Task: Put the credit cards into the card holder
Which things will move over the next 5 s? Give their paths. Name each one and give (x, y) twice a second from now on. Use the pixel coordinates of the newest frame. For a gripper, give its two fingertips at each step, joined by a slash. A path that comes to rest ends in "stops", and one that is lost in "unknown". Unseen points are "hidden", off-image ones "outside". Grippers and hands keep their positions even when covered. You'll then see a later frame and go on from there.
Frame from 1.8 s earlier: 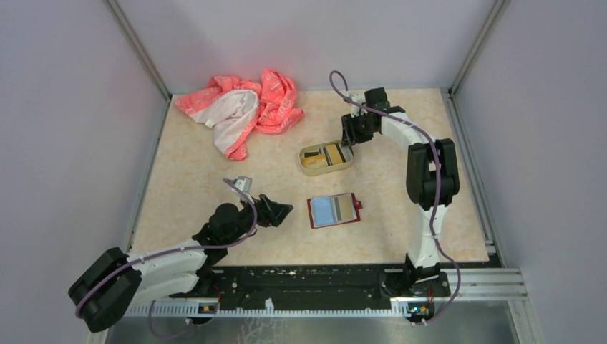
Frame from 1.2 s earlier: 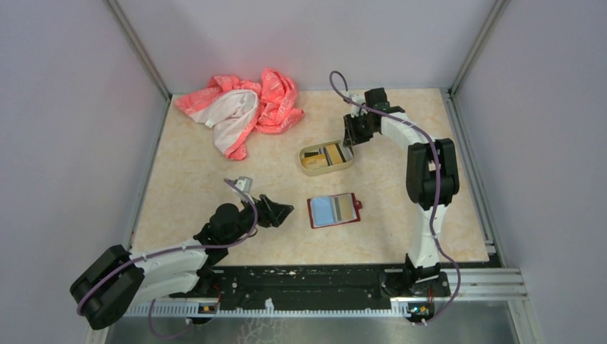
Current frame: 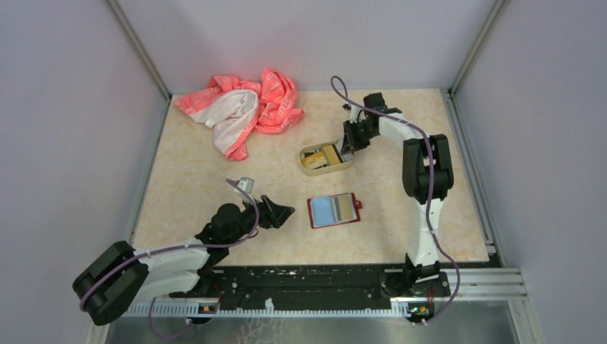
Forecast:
gold credit card with black stripe: (344, 150) (344, 150) (344, 150) (345, 150) (346, 150) (348, 149) (351, 145) (353, 136) (338, 157) (325, 178) (318, 185)
robot's left gripper: (281, 206)/(294, 208) (281, 207)/(294, 209) (281, 206)/(294, 208) (281, 206)/(294, 208) (281, 206)/(294, 208) (281, 206)/(294, 208) (282, 207)/(295, 209) (285, 203)/(298, 207) (290, 196)/(299, 208) (301, 196)/(307, 206) (308, 199)/(313, 206)
robot's right gripper: (342, 153)/(344, 153) (342, 153)/(344, 153) (344, 152)/(347, 153) (346, 151)/(349, 152) (349, 150)/(350, 151) (350, 150)/(350, 150) (354, 145)/(354, 145) (359, 136)/(359, 136) (347, 147)/(347, 147) (325, 179)/(325, 179) (323, 183)/(323, 183)

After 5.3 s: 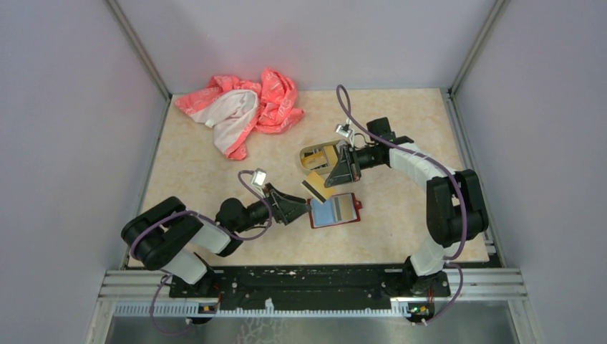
gold credit card with black stripe: (318, 187) (316, 189) (315, 192) (314, 198) (309, 196) (306, 193) (306, 194) (312, 200) (317, 206) (320, 209) (322, 210)
robot's left gripper: (306, 200)/(311, 206) (302, 198)/(307, 204) (303, 197)/(307, 202) (307, 193)/(307, 193) (303, 191)/(303, 191) (303, 192)/(304, 195) (299, 194)/(300, 198) (299, 197)/(299, 197) (308, 208)/(308, 208) (314, 207)/(314, 207) (316, 207)/(316, 207)
robot's right gripper: (324, 185)/(324, 185) (322, 186)/(322, 186) (320, 189)/(320, 189) (318, 195)/(317, 194) (316, 206)/(315, 200) (313, 206)/(313, 205) (314, 208)/(314, 208) (319, 208)/(317, 200) (341, 190)/(342, 185) (343, 200)/(345, 196) (344, 201)/(346, 196)

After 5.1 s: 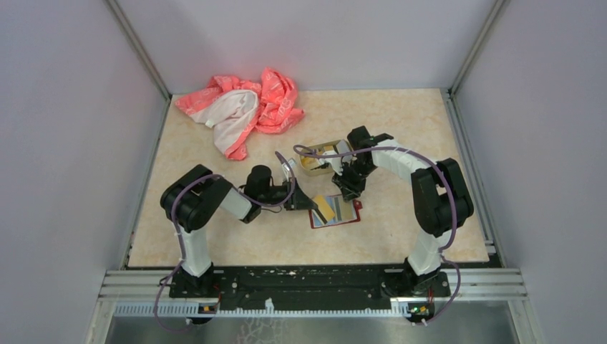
gold credit card with black stripe: (322, 210) (324, 211) (326, 211) (330, 210) (333, 210) (334, 211) stops
robot's left gripper: (317, 206)/(317, 206) (319, 207)/(319, 207) (321, 208)/(321, 208) (325, 206)/(325, 206) (326, 207)/(326, 207) (327, 207)/(327, 207) (326, 209)/(326, 209) (329, 210)/(329, 210) stops
robot's right gripper: (345, 201)/(346, 196) (345, 201)/(346, 196) (345, 201)/(346, 196) (345, 202)/(345, 197) (340, 205)/(340, 200) (340, 200)/(341, 194) (339, 192)/(340, 186) (340, 192)/(341, 186) (337, 195)/(337, 188) (336, 212)/(333, 205) (334, 208)/(331, 202)

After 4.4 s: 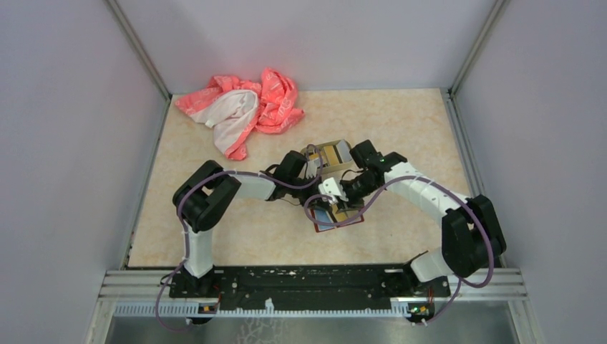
robot's right gripper: (336, 212)/(333, 204) (334, 208)/(331, 202) (334, 206)/(332, 200) (334, 206)/(332, 200) (334, 206)/(332, 200) (334, 206)/(332, 200) (332, 209)/(330, 204) (325, 219)/(323, 216) (331, 217)/(330, 215) stops

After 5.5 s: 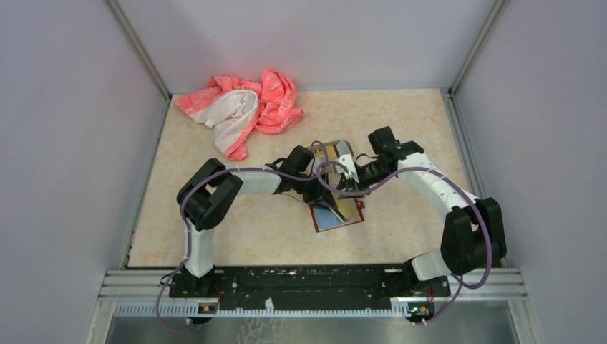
gold credit card with black stripe: (344, 210) (336, 212) (328, 215) (328, 217) (325, 216) (320, 212) (319, 212) (318, 209) (311, 201) (320, 213) (321, 215)
robot's left gripper: (330, 208)/(335, 207) (328, 210)/(328, 210) (322, 214)/(322, 214) (315, 216)/(315, 216) (319, 216)/(319, 216) (299, 210)/(306, 228) (308, 208)/(311, 217) (314, 212)/(314, 212) (307, 207)/(307, 207) (315, 216)/(315, 216) (319, 216)/(319, 216)
robot's right gripper: (337, 198)/(336, 192) (335, 198)/(333, 192) (334, 205)/(331, 194) (331, 208)/(328, 193) (322, 212)/(322, 210) (317, 209)/(317, 209) (317, 208)/(317, 208) (315, 206)/(315, 206) (329, 192)/(329, 182) (344, 183)/(348, 175) (351, 189)/(356, 183)

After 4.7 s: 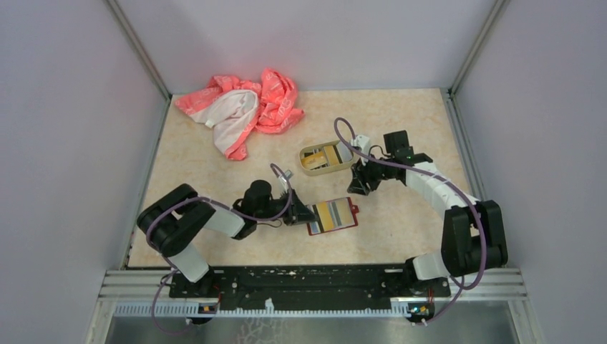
gold credit card with black stripe: (322, 217) (321, 214) (323, 213) (325, 212) (326, 212) (329, 214) (333, 216) (334, 216) (337, 216) stops
robot's left gripper: (319, 218)/(319, 218) (319, 216)/(319, 216) (321, 215)/(321, 215) (322, 215)/(322, 215) (324, 214)/(324, 214) (326, 218)/(326, 218) (328, 219)/(328, 219) (329, 220)/(329, 220) (332, 219)/(332, 219) stops
robot's right gripper: (348, 190)/(353, 183) (352, 191)/(357, 185) (352, 192)/(357, 187) (353, 195)/(357, 190) (353, 196)/(357, 191) (353, 197)/(357, 192) (351, 200)/(355, 195) (349, 206)/(353, 201) (348, 206)/(352, 202) (348, 205)/(351, 200) (336, 226)/(336, 226)

